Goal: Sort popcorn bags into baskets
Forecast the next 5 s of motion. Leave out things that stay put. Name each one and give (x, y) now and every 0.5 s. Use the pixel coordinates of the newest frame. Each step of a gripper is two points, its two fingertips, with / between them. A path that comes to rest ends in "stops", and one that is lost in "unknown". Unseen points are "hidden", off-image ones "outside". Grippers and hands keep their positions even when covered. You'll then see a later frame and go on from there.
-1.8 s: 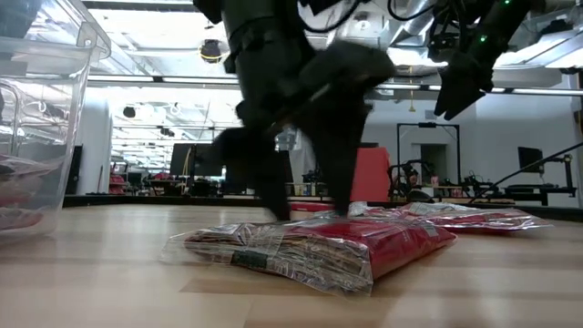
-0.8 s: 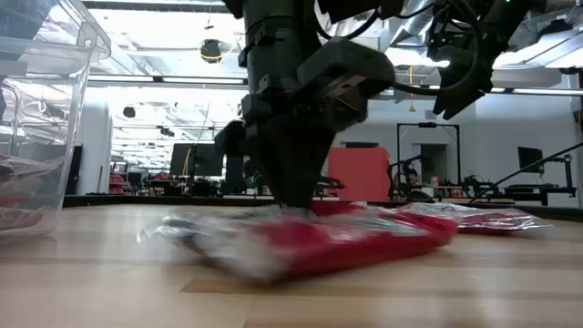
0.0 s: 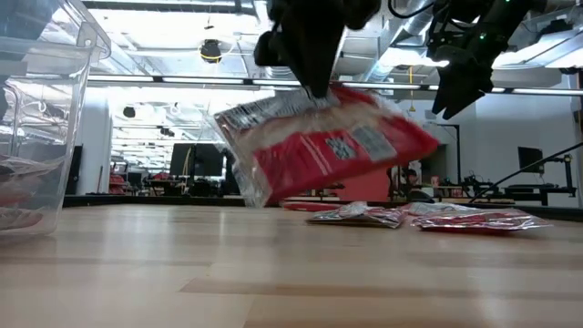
red popcorn bag: (321, 143) (301, 168) (282, 193) (262, 218) (262, 218) (261, 218) (259, 201) (262, 146) (282, 20) hidden hidden
red popcorn bag: (356, 215) (356, 215) (356, 215) (356, 215) (356, 215) (358, 215) (364, 214) (370, 213) stops
robot's left gripper: (324, 73)/(324, 73) (289, 17)/(289, 17) outside outside outside outside outside outside outside outside outside
robot's right gripper: (434, 114)/(446, 120) (433, 113)/(446, 120) (430, 112)/(444, 120) (383, 59)/(375, 79) (362, 161)/(334, 152) (319, 230)/(291, 200) (314, 223)/(312, 219) (305, 120)/(305, 120) outside outside outside

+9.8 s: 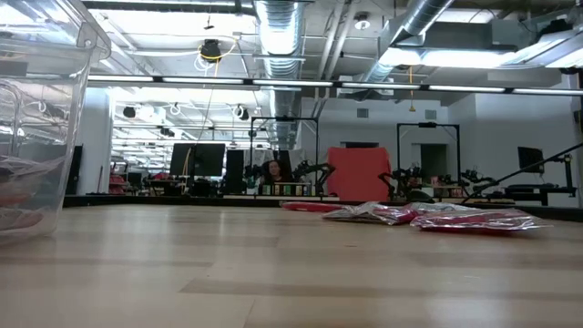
red popcorn bag: hidden hidden hidden (16, 68) (15, 121) (30, 160) (41, 162) stops
red popcorn bag: (321, 208) (321, 208) (321, 208) (321, 208) (321, 208) (321, 208) (321, 208) (321, 208) (321, 208) (310, 209) (293, 210)
clear plastic bin: (38, 123) (38, 123) (39, 123) (42, 123) (43, 123) (61, 126) (73, 128) stops
robot's left gripper: outside outside outside outside outside outside outside (258, 14)/outside (269, 68)/(275, 51) (272, 136)/(286, 117) (272, 157)/(288, 138)
robot's right gripper: outside outside outside outside outside outside outside (407, 2)/(406, 14) (363, 142)/(373, 145) (351, 211)/(358, 211) (322, 174)/(326, 177)

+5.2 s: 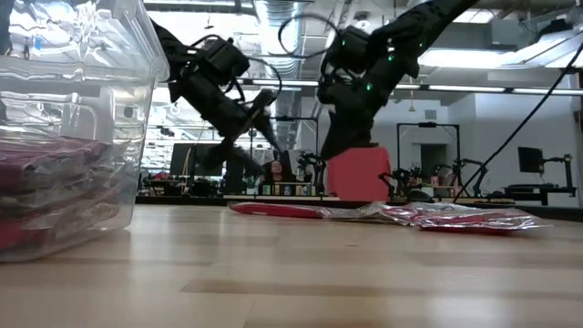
red popcorn bag: (286, 210) (286, 210) (286, 210) (294, 209) (304, 182) (314, 149) (256, 49) (196, 5) hidden hidden hidden
red popcorn bag: (370, 213) (370, 213) (370, 213) (385, 213) (390, 213) stops
red popcorn bag: (481, 220) (481, 220) (481, 220) (496, 221) (501, 221) stops
robot's left gripper: (265, 162)/(281, 144) (228, 186)/(247, 174) (243, 203)/(262, 188) (260, 207)/(278, 190) (274, 195)/(276, 194) (297, 131)/(297, 131) (229, 33)/(229, 32) outside outside outside outside
robot's right gripper: (322, 156)/(325, 160) (322, 166)/(325, 170) (322, 185)/(324, 188) (312, 216)/(316, 218) (310, 215)/(314, 217) (353, 108)/(353, 114) (401, 31)/(402, 39) (405, 49)/(407, 54) (395, 69)/(397, 73) (384, 79)/(387, 83) (385, 80)/(388, 84)

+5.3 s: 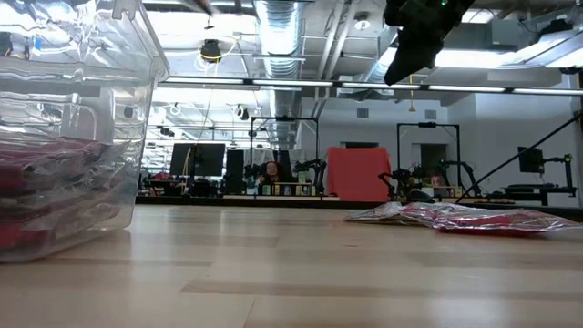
red popcorn bag: (193, 2) hidden (91, 32) (38, 56) (38, 92) (37, 117) (34, 126) (32, 133) stops
red popcorn bag: (393, 213) (393, 213) (393, 213) (393, 213) (393, 213) (393, 213) (393, 213) (393, 213) (384, 213) (349, 214) (348, 214)
robot's left gripper: outside outside outside outside outside outside outside (304, 78)/(322, 55) (321, 177)/(343, 154) (309, 188)/(331, 170) (314, 182)/(332, 168)
robot's right gripper: (386, 81)/(389, 85) (387, 81)/(388, 85) (387, 81)/(388, 85) (387, 81)/(388, 85) (389, 82)/(390, 86) (388, 81)/(390, 85) (403, 89)/(403, 94) (439, 173)/(445, 179) (429, 212)/(435, 213) (366, 212)/(371, 213) (374, 177)/(377, 180)

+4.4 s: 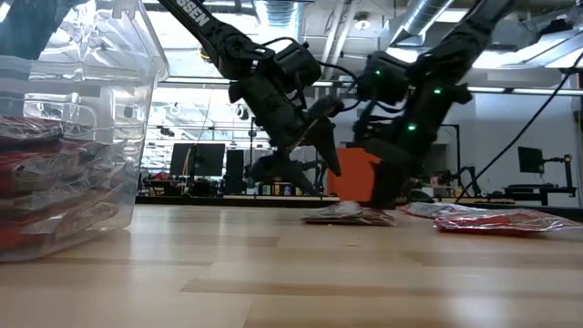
red popcorn bag: (349, 214) (348, 214) (347, 214) (343, 214) (328, 211) (331, 207) (306, 136) (261, 35) hidden (52, 24) (14, 53)
robot's left gripper: (320, 181)/(341, 162) (315, 182)/(335, 166) (289, 183)/(309, 161) (296, 210)/(318, 198) (308, 216)/(338, 195) (337, 201)/(339, 200) (330, 129)/(331, 129) outside outside outside outside
robot's right gripper: (371, 211)/(376, 212) (367, 174)/(371, 177) (386, 206)/(391, 210) (373, 203)/(381, 209) (343, 217)/(351, 224) (369, 189)/(375, 195) (396, 110)/(399, 117) (403, 114)/(406, 120) (401, 126)/(405, 132) stops

